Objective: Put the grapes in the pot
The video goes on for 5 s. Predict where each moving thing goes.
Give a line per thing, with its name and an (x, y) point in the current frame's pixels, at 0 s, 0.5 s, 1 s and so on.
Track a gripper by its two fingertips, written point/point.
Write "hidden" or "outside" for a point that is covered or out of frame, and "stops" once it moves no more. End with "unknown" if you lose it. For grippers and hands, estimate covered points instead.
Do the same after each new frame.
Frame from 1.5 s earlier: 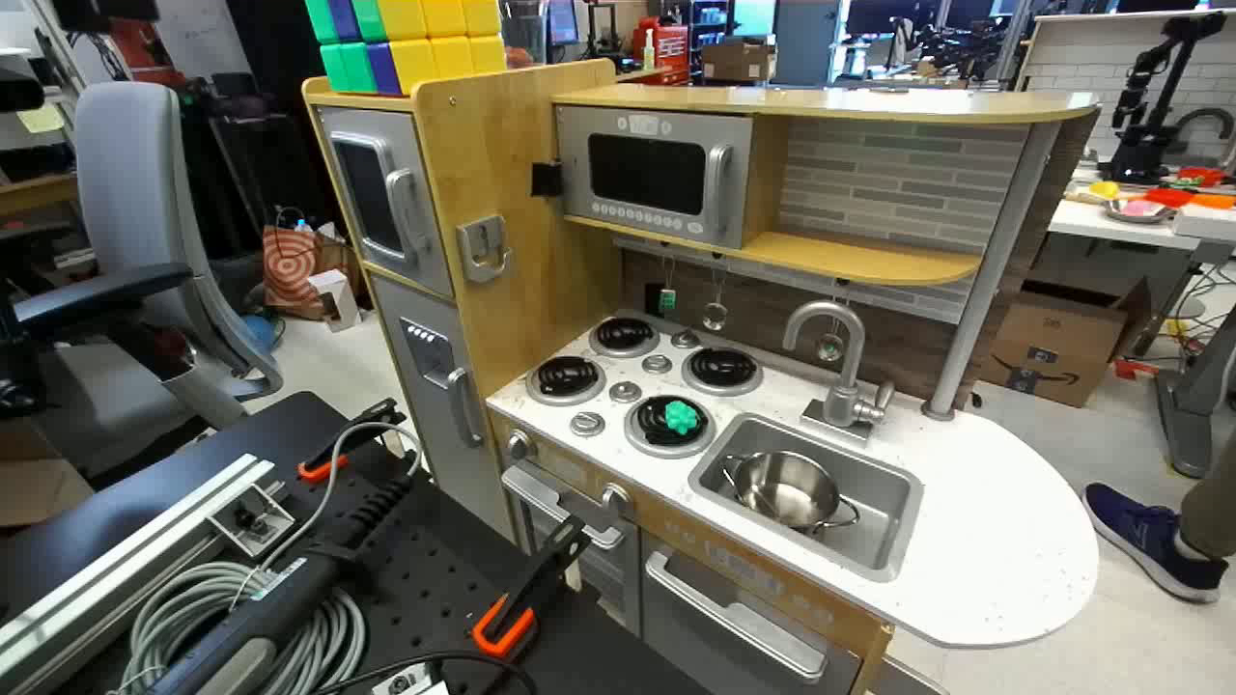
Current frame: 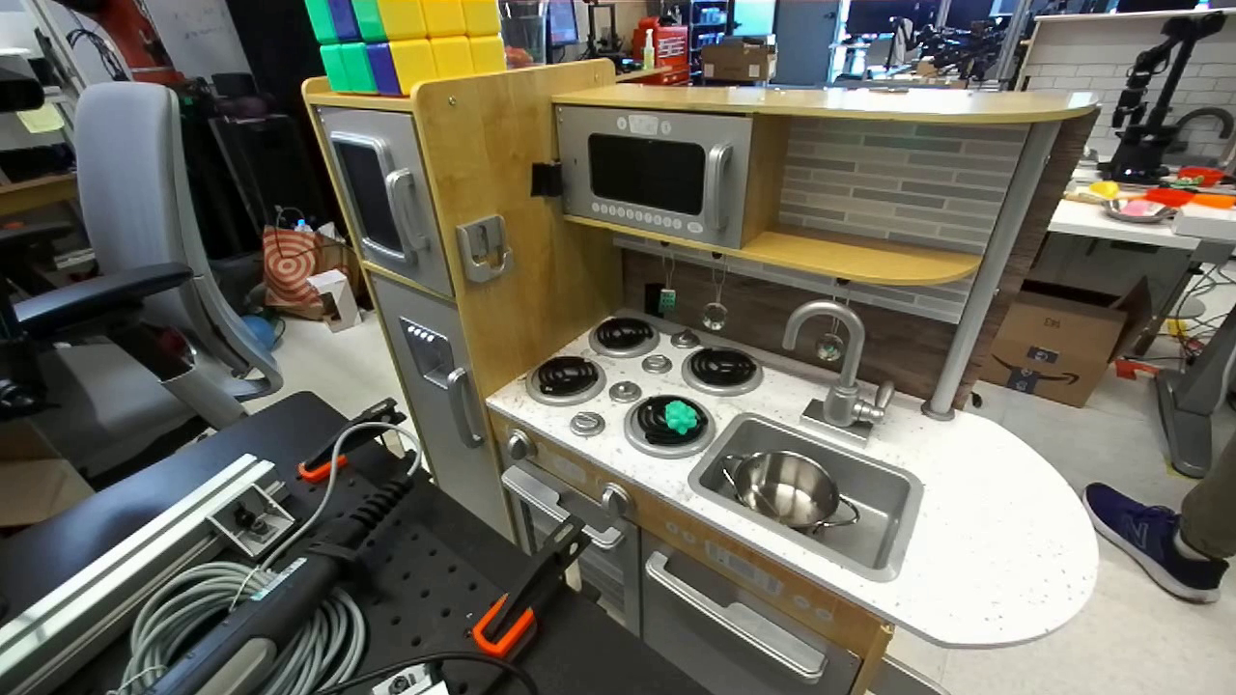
gripper: outside outside (544, 14)/(394, 51) (614, 146)/(496, 188) (656, 182)/(551, 216) (672, 191)/(573, 220) (683, 205)/(585, 243) (719, 204)/(642, 253) (712, 199)/(639, 251) (675, 265)/(608, 301) (711, 325)/(647, 350)

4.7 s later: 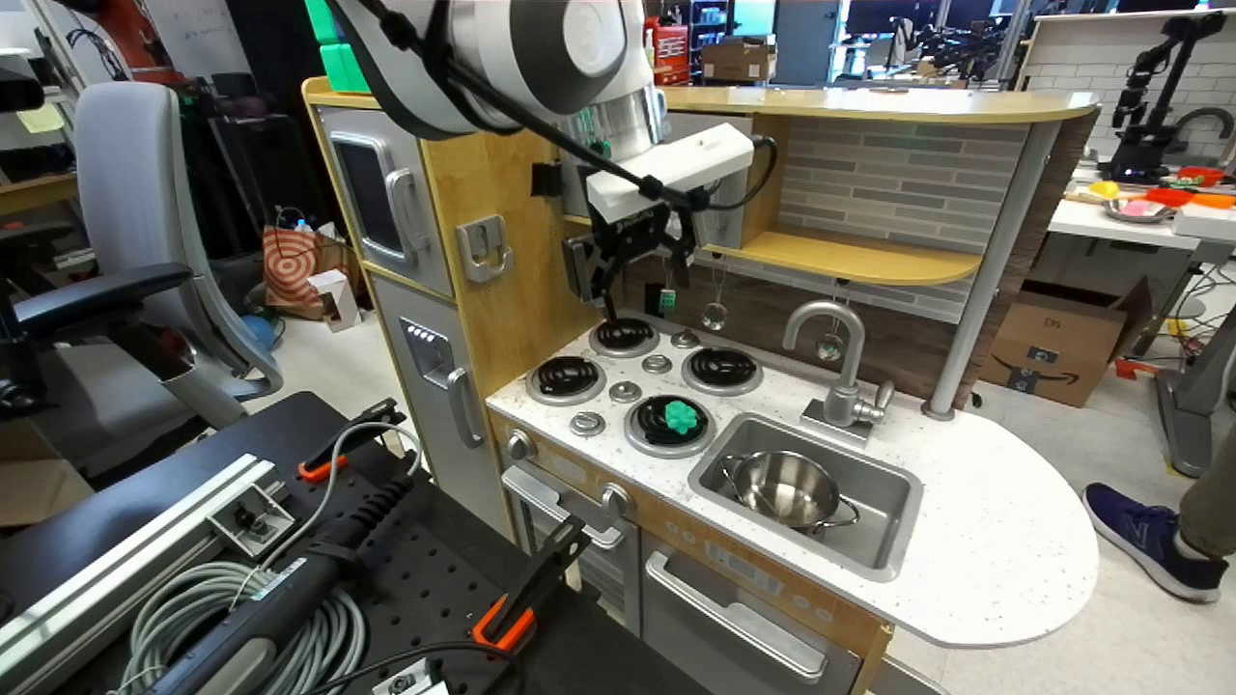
green toy grapes: (680, 415) (680, 415) (680, 415) (680, 415) (680, 415) (680, 415) (678, 415) (673, 424) (711, 459) (776, 501) (782, 514)
gripper: (681, 286)/(616, 318) (717, 342)/(654, 363) (715, 362)/(655, 379) (724, 350)/(666, 372) (704, 381)/(647, 401) (692, 387)/(636, 404) (691, 406)/(639, 420) (671, 419)/(642, 426) (714, 433)/(708, 435) (788, 459)/(780, 460) (745, 483)/(698, 487)

